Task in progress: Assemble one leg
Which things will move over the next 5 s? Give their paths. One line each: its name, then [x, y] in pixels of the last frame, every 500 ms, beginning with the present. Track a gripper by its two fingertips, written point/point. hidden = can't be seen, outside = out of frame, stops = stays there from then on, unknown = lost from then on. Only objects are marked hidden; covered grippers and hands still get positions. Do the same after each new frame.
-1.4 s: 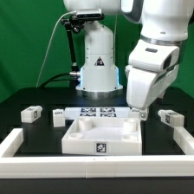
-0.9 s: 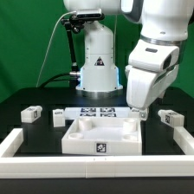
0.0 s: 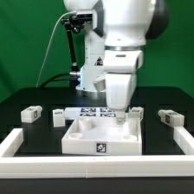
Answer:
white square tabletop: [104, 136] [104, 136] [104, 136] [104, 136] [102, 135] [104, 137] [110, 139] [115, 140] [129, 142] [147, 145] [147, 145]
gripper: [120, 122]/[123, 113] [114, 122]/[118, 113] [108, 127]/[112, 117] [106, 130]/[110, 120] [108, 125]/[109, 124] [108, 125]/[109, 124] [113, 129]/[113, 128] [114, 129]/[114, 128] [135, 133]/[134, 132] [139, 135]/[139, 134] [141, 140]/[137, 129]

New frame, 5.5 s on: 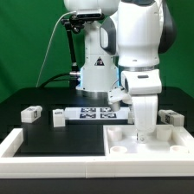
white table leg with tags: [172, 118] [172, 118] [172, 118] [172, 118] [172, 118] [172, 118] [172, 118] [172, 118] [170, 117] [169, 116] [169, 102]
gripper: [141, 141]/[137, 129] [146, 117]/[145, 108] [145, 115]/[151, 107] [150, 111]/[169, 106] [160, 109]/[181, 105] [159, 108]/[180, 104] [160, 113]/[181, 110] [160, 118]/[181, 114] [166, 117]/[175, 115] [166, 117]/[175, 115] [164, 92]/[173, 90]

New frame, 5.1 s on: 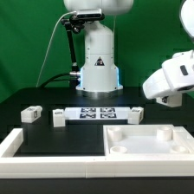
white table leg with tags: [169, 98] [171, 101] [173, 105] [176, 106] [179, 106] [176, 106] [182, 109] [183, 115] [182, 123] [182, 129] [179, 130]
gripper: [165, 96]/[175, 94] [165, 104]/[175, 102] [164, 100]/[175, 98] [167, 103]/[177, 102] [171, 101]/[182, 99] [168, 101]/[179, 100] [174, 105]/[187, 103] [175, 109]/[188, 107] [173, 118]/[186, 116] [173, 125]/[186, 123] [168, 124]/[181, 122]

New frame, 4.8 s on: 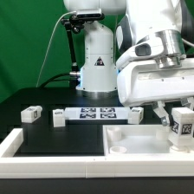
white table leg with tags: [181, 130] [177, 130] [177, 130] [177, 130] [177, 130] [177, 130] [177, 130] [177, 130] [178, 130] [179, 130] [180, 130]
gripper: [171, 125]/[184, 123] [163, 125]/[187, 121] [161, 125]/[189, 121] [165, 112]/outside [155, 117]/[185, 111] [159, 118]/[189, 109] [161, 120]/[190, 111] [158, 128]/[188, 119] [167, 126]/[181, 122] [168, 125]/[182, 122] [172, 122]/[189, 123]

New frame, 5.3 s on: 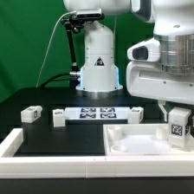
gripper: [174, 122]/[189, 124] [176, 121]/[189, 126] [171, 119]/outside [163, 123]/outside [160, 127]/outside [162, 130]/[192, 121] [171, 128]/[185, 124] [170, 127]/[186, 125] [170, 125]/[186, 128] [175, 123]/[185, 129] [171, 120]/[192, 133]

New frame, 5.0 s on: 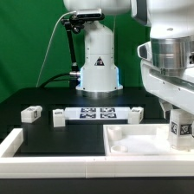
gripper: [171, 120]/[192, 133] [171, 122]/outside [166, 129]/outside [172, 130]/[192, 127] [172, 130]/[186, 128] [172, 129]/[187, 130] [174, 129]/[187, 133] [177, 128]/[185, 134] [175, 125]/[190, 137] [171, 125]/outside [168, 126]/outside

